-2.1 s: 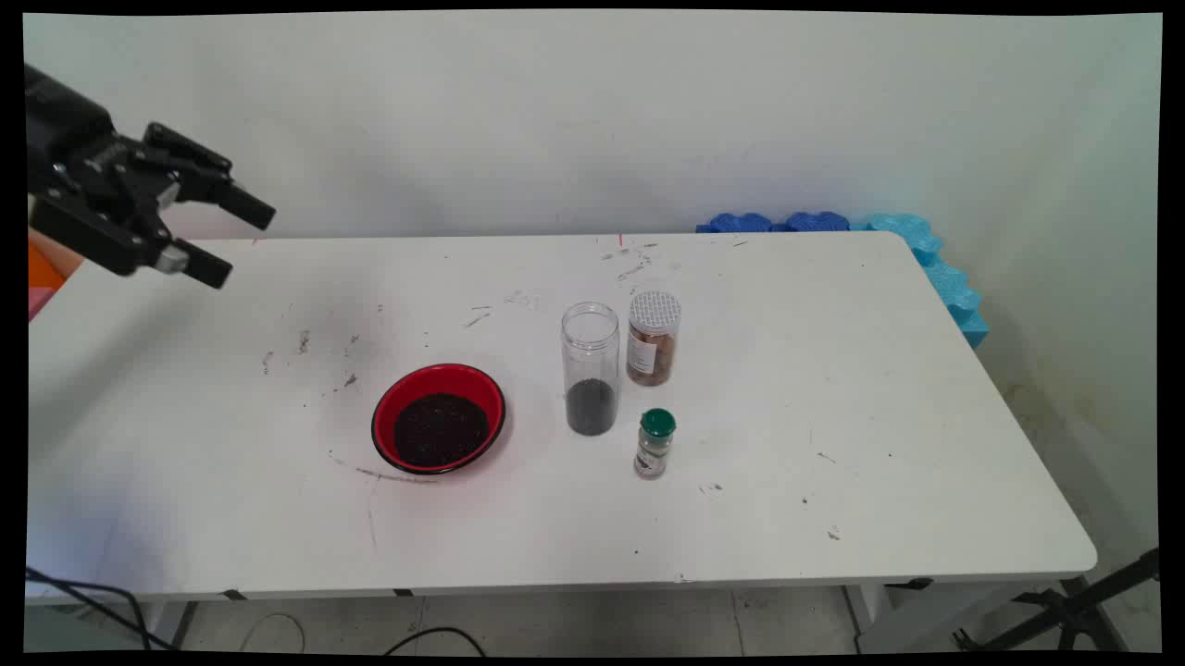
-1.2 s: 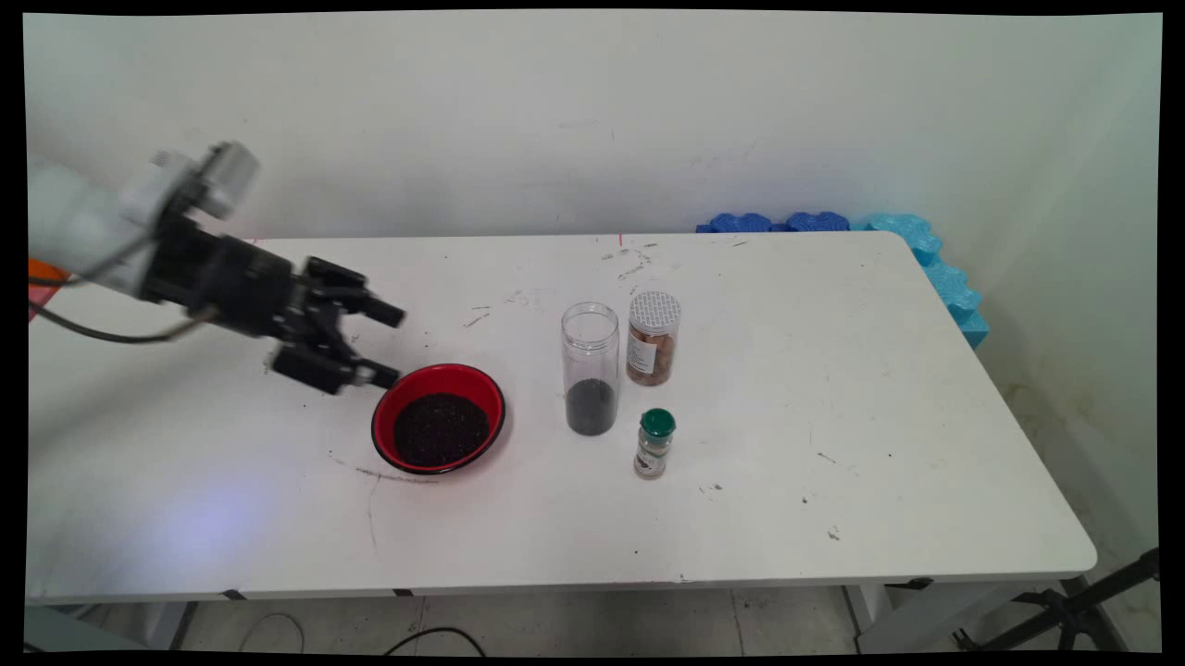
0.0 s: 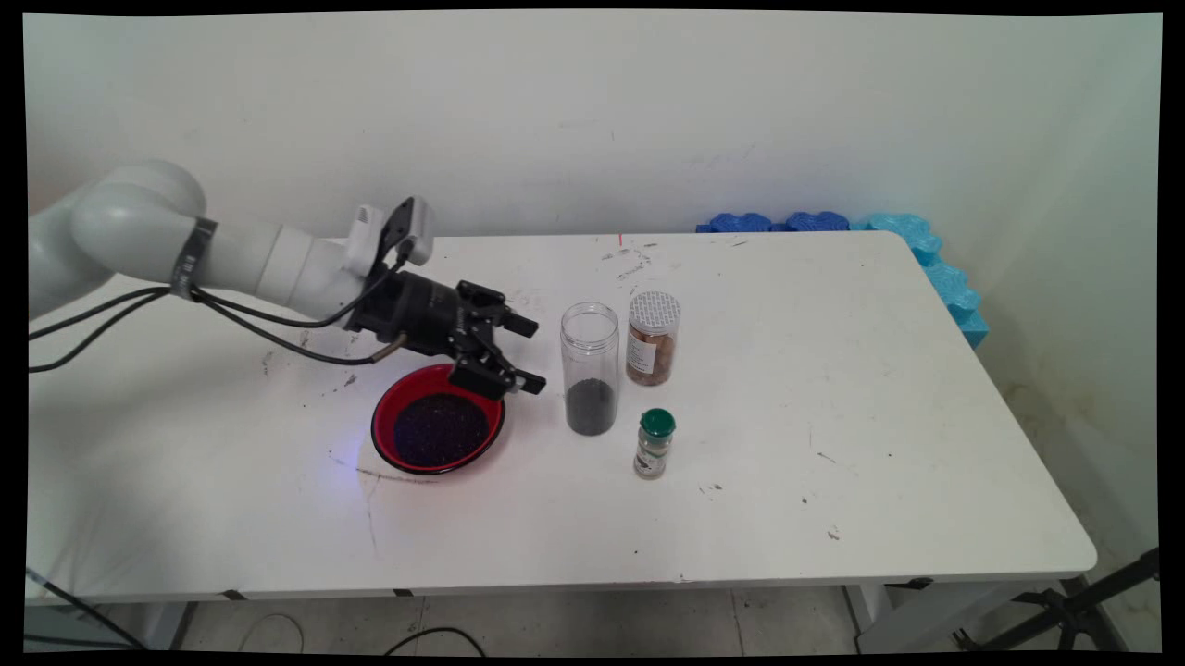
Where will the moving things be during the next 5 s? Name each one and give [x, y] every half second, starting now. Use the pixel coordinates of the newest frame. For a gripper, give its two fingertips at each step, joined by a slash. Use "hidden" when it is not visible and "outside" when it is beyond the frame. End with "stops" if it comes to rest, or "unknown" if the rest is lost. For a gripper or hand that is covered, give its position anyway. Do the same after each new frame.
clear plastic jar: [591, 368] [591, 368] [591, 368] [591, 368] [590, 362] [558, 340] [502, 335] [438, 352] [389, 378] [375, 408] [374, 425]
black robot gripper: [542, 387]/[535, 329] [566, 387]/[559, 329] [585, 386]/[578, 329] [596, 381]/[589, 331] [597, 368]/[591, 325] [562, 344]/[558, 302] [503, 334]/[505, 294] [434, 348]/[447, 307] [386, 369]/[404, 332] [379, 387]/[389, 359] [388, 389]/[384, 382]

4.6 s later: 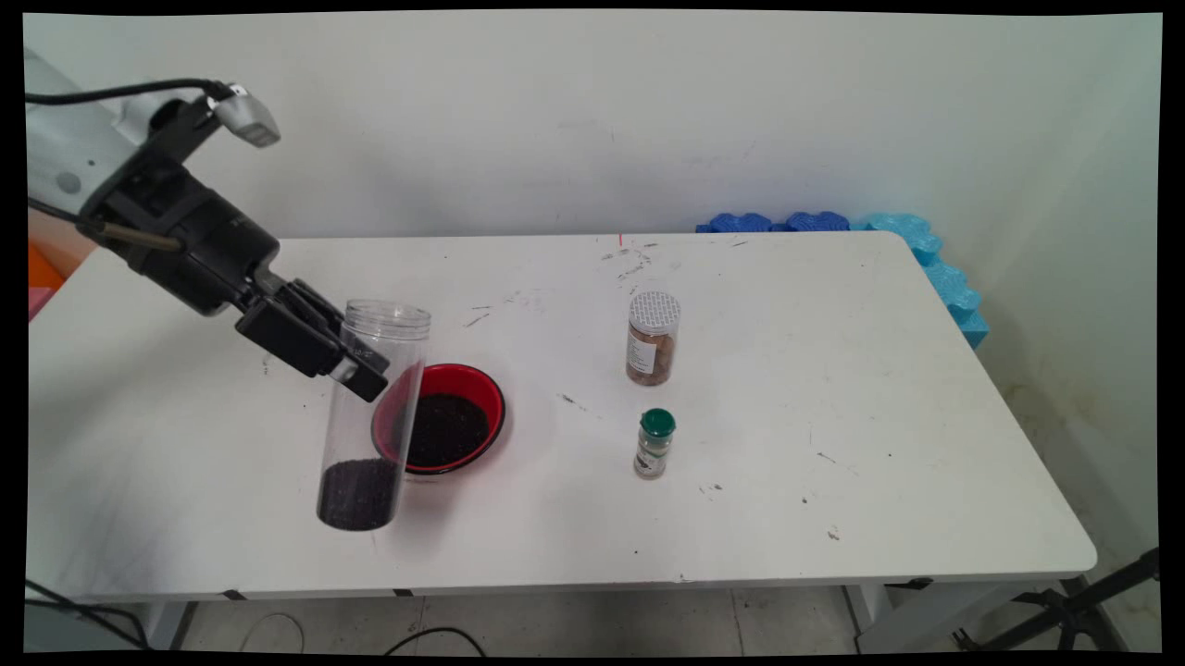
clear plastic jar: [374, 414] [374, 428] [383, 428] [394, 429] [409, 426] [424, 413] [439, 397] [451, 385] [459, 379] [467, 373] [480, 358]
black robot gripper: [380, 390]/[387, 364] [390, 389]/[383, 387] [401, 380]/[379, 399] [410, 376]/[375, 411] [419, 370]/[377, 416] [431, 360]/[386, 414] [442, 350]/[400, 408] [448, 343]/[409, 403] [452, 338]/[415, 400] [458, 334]/[424, 398] [466, 325]/[441, 391]

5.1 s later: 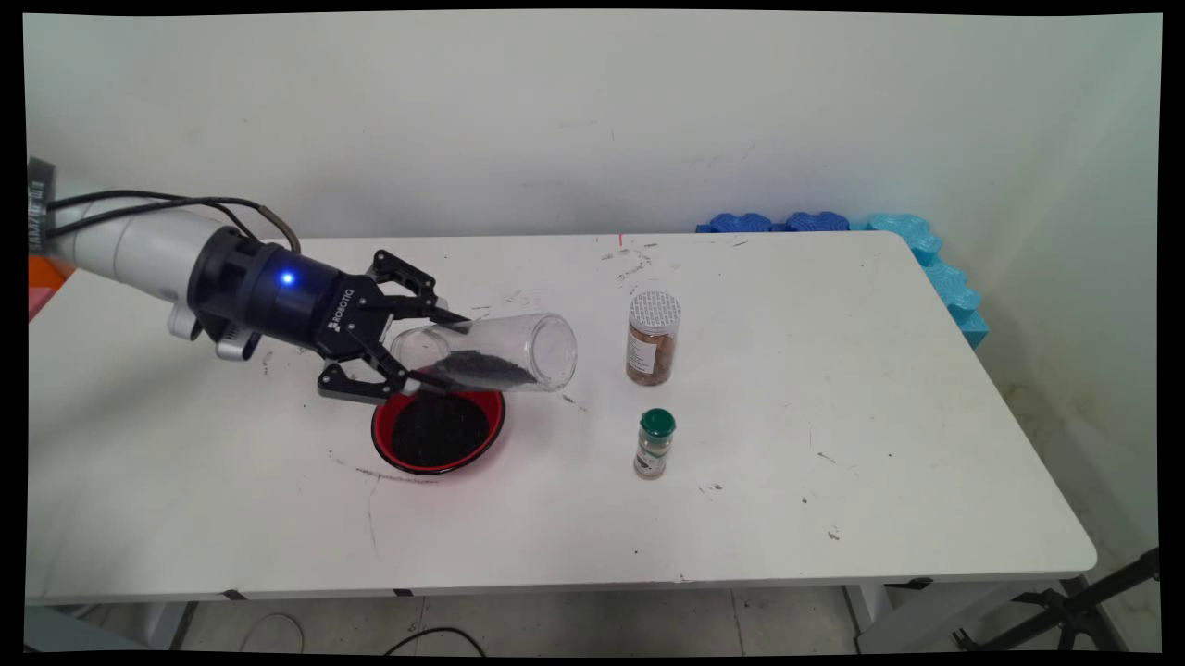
clear plastic jar: [483, 353] [494, 341] [504, 324] [510, 310] [499, 300] [480, 304] [475, 318] [476, 334] [477, 349] [487, 347] [500, 338]
black robot gripper: [468, 322]/[446, 388] [476, 316]/[460, 379] [484, 304]/[472, 365] [489, 294]/[479, 353] [477, 288]/[468, 346] [461, 292]/[450, 349] [460, 296]/[443, 355] [467, 300]/[442, 360] [473, 303]/[441, 366] [486, 294]/[458, 348] [502, 286]/[478, 327]

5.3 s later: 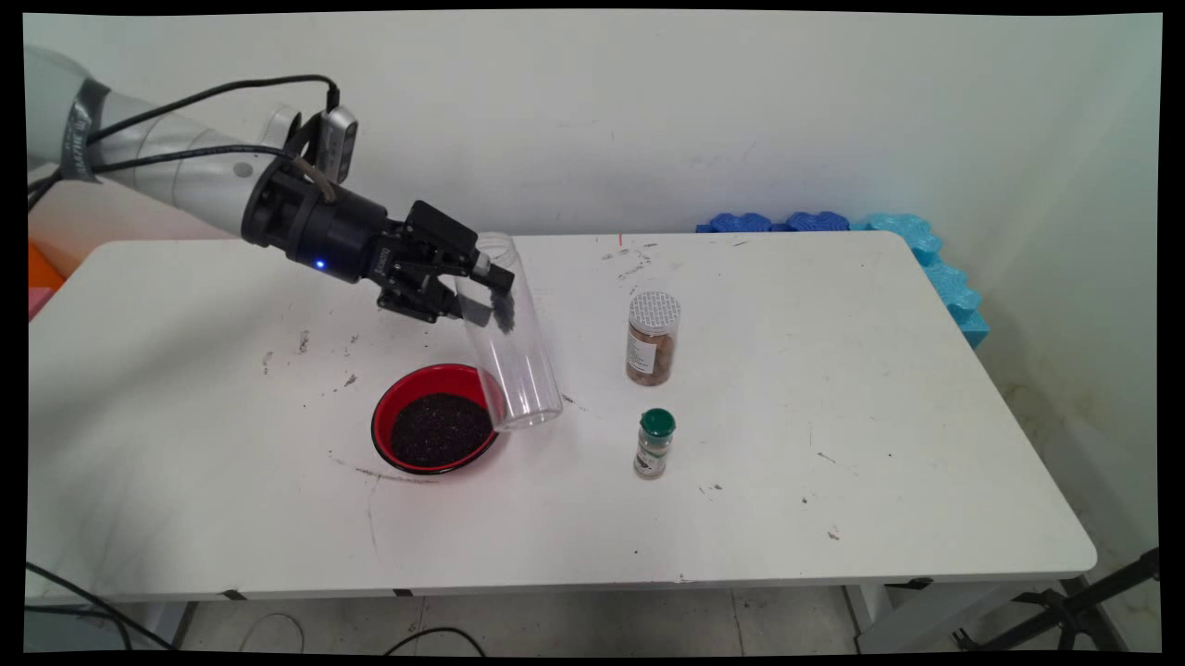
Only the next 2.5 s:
clear plastic jar: [507, 331] [516, 326] [524, 320] [534, 321] [546, 336] [559, 350]
black robot gripper: [511, 283]/[489, 316] [519, 292]/[504, 302] [528, 301]/[519, 289] [537, 314]/[534, 284] [550, 334]/[547, 298] [562, 354]/[560, 312]

